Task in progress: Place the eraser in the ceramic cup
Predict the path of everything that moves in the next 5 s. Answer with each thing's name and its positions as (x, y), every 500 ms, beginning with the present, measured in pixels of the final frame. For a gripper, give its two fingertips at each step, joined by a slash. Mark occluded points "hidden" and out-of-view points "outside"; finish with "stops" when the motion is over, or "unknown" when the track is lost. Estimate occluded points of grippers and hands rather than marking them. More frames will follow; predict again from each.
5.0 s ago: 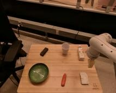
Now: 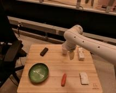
robot's right gripper: (70, 59)/(65, 47) (68, 58)/(62, 47) (64, 57)/(58, 46) (60, 56)/(55, 45) (58, 54)/(53, 44) (56, 53)/(51, 43) (54, 53)/(49, 43) (52, 53)/(47, 43) (51, 53)/(46, 43) (50, 53)/(45, 44) (49, 54)/(44, 45)

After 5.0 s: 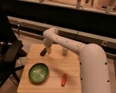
robot's right gripper: (49, 54)/(44, 45) (48, 54)/(43, 46) (48, 55)/(42, 47) (48, 55)/(41, 47) (47, 55)/(41, 47) (47, 55)/(41, 47) (47, 55)/(41, 47) (46, 55)/(40, 48) (46, 56)/(40, 48) (46, 56)/(39, 49) (45, 56)/(38, 50)

